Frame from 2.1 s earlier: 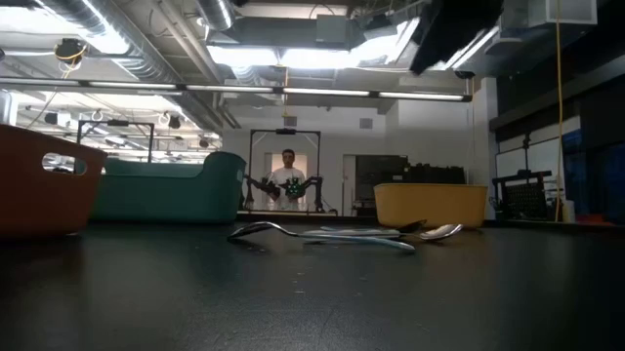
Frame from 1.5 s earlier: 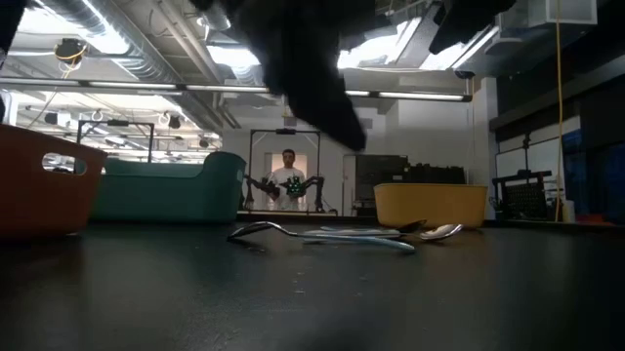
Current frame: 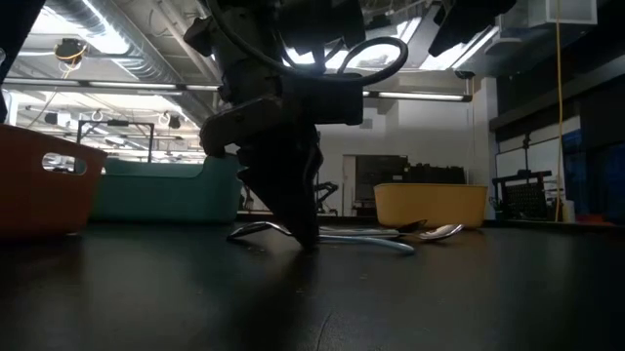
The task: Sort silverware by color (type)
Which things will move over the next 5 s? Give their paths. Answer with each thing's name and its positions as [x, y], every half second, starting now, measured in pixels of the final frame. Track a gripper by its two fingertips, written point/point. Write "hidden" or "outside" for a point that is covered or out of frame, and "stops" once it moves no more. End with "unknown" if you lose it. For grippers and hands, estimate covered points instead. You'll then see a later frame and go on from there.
blue-handled spoon: [320, 236] [315, 236] [312, 216] [284, 134] [242, 42] hidden hidden hidden hidden hidden hidden
robot's left gripper: [313, 243]/[309, 247] [312, 244]/[311, 244] [314, 241]/[314, 242] [310, 140]/[310, 140] [187, 23]/[187, 22] [2, 32]/[0, 32] outside outside outside outside outside

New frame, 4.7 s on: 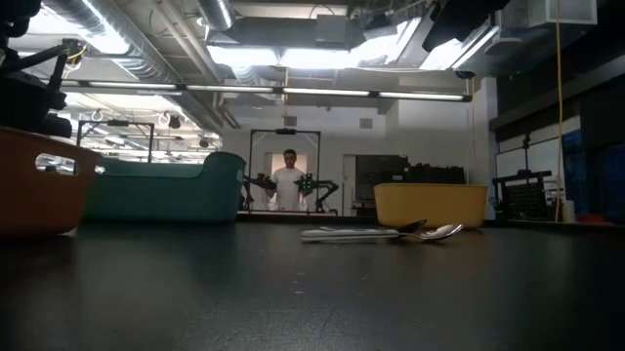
gray-handled spoon: [382, 234] [382, 234] [382, 234] [382, 234] [382, 234] [383, 234] [385, 234] [383, 232] [366, 225] [299, 166] [216, 43]
robot's left gripper: outside outside outside outside outside [37, 2]/outside [49, 0]/outside outside [112, 11]/outside outside outside
robot's right gripper: [426, 47]/[426, 47] [426, 47]/[426, 47] [427, 46]/[425, 48] [396, 36]/[392, 47] [382, 127]/[378, 131] [364, 208]/[361, 209] [372, 240]/[368, 238] [372, 248]/[371, 248] [364, 247]/[364, 247] [287, 167]/[287, 167] [205, 9]/[205, 9]

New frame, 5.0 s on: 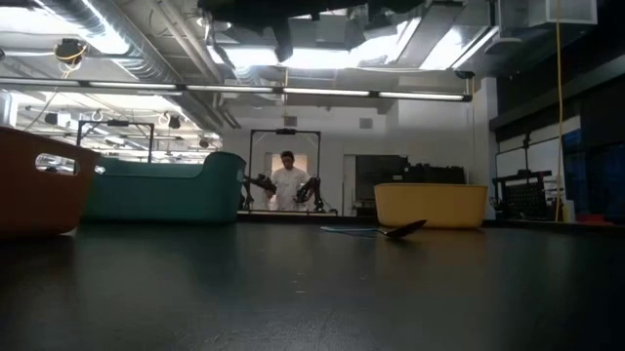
gray-handled spoon: [216, 43] [214, 33] [214, 27] [214, 27] [213, 28] [211, 30] [205, 29] [199, 49] [184, 86] [156, 128] hidden
robot's left gripper: outside outside outside outside outside outside outside [222, 16]/[225, 15] [217, 62]/[218, 62] [186, 128]/[186, 129] [181, 160]/[181, 161]
robot's right gripper: [205, 9]/[205, 9] [215, 3]/[215, 3] outside outside outside outside outside/[217, 12] [254, 48]/[262, 58] [292, 92]/[299, 98] stops

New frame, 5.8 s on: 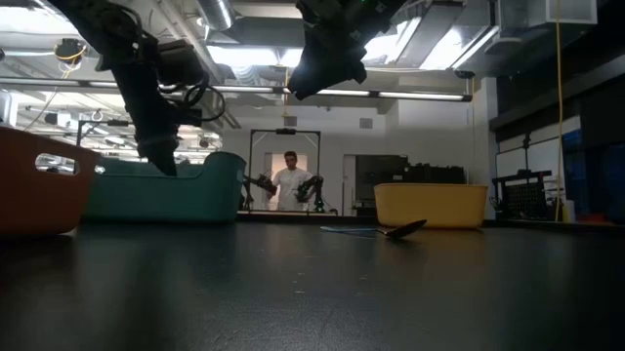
blue-handled spoon: [375, 230] [375, 230] [375, 230] [375, 230] [375, 230] [373, 230] [371, 230] [366, 229] [339, 199] [294, 142] [261, 91]
robot's left gripper: [174, 176]/[175, 178] [179, 173]/[179, 176] [179, 172]/[180, 176] [179, 172]/[180, 176] [179, 172]/[180, 176] [179, 172]/[180, 176] [179, 172]/[180, 176] [197, 151]/[199, 154] [215, 122]/[217, 124] [216, 79]/[219, 79] [192, 50]/[195, 47]
robot's right gripper: [291, 91]/[297, 97] [293, 93]/[300, 99] [317, 158]/[326, 160] [354, 214]/[361, 211] [357, 226]/[365, 222] [367, 243]/[372, 240] [365, 243]/[366, 242] [361, 241]/[362, 241] [343, 209]/[343, 209] [293, 144]/[293, 144] [252, 93]/[252, 93]

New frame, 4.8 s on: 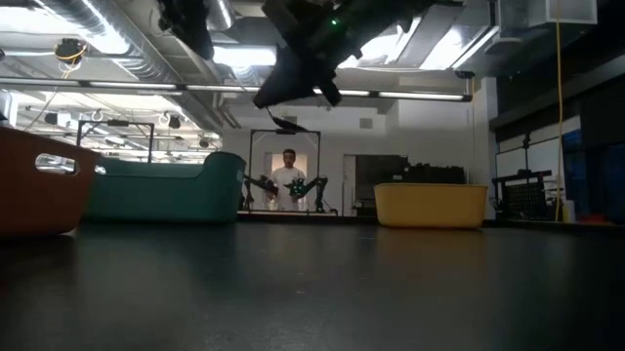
blue-handled spoon: [268, 108] [250, 66] [233, 24] [233, 22] [232, 20] [232, 20] [232, 20] [231, 20] [223, 24] [178, 31] [96, 28]
robot's left gripper: [210, 59]/[214, 58] [178, 32]/[182, 26] outside outside outside outside outside outside outside [217, 14]/[217, 14] [153, 22]/[153, 22]
robot's right gripper: [259, 105]/[259, 105] [237, 56]/[237, 56] [233, 5]/[233, 5] outside outside outside outside outside outside/[238, 10] [244, 24]/[250, 37] [315, 55]/[319, 63]

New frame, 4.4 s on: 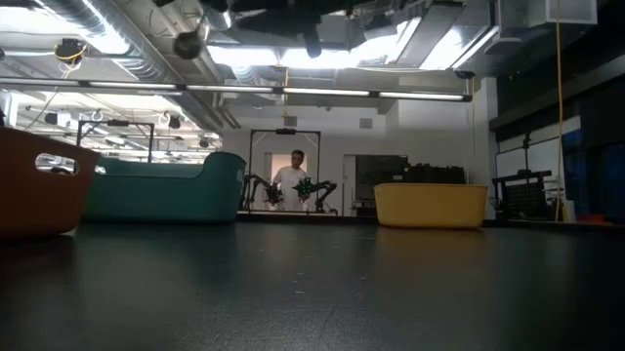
blue-handled spoon: [195, 31] [109, 31] [48, 19] [18, 37] [18, 90] [15, 120] hidden hidden hidden hidden hidden
robot's left gripper: [228, 9]/[228, 9] [163, 24]/[163, 24] [112, 5]/[112, 5] [27, 50]/[27, 50] outside outside outside outside outside [30, 94]/[16, 85] outside
robot's right gripper: [234, 10]/[240, 24] [297, 53]/[301, 61] [377, 21]/[377, 30] outside outside [543, 12]/[535, 26] [527, 38]/[519, 50] [519, 48]/[511, 59] [522, 48]/[513, 60] [521, 48]/[512, 59] [510, 54]/[500, 64]

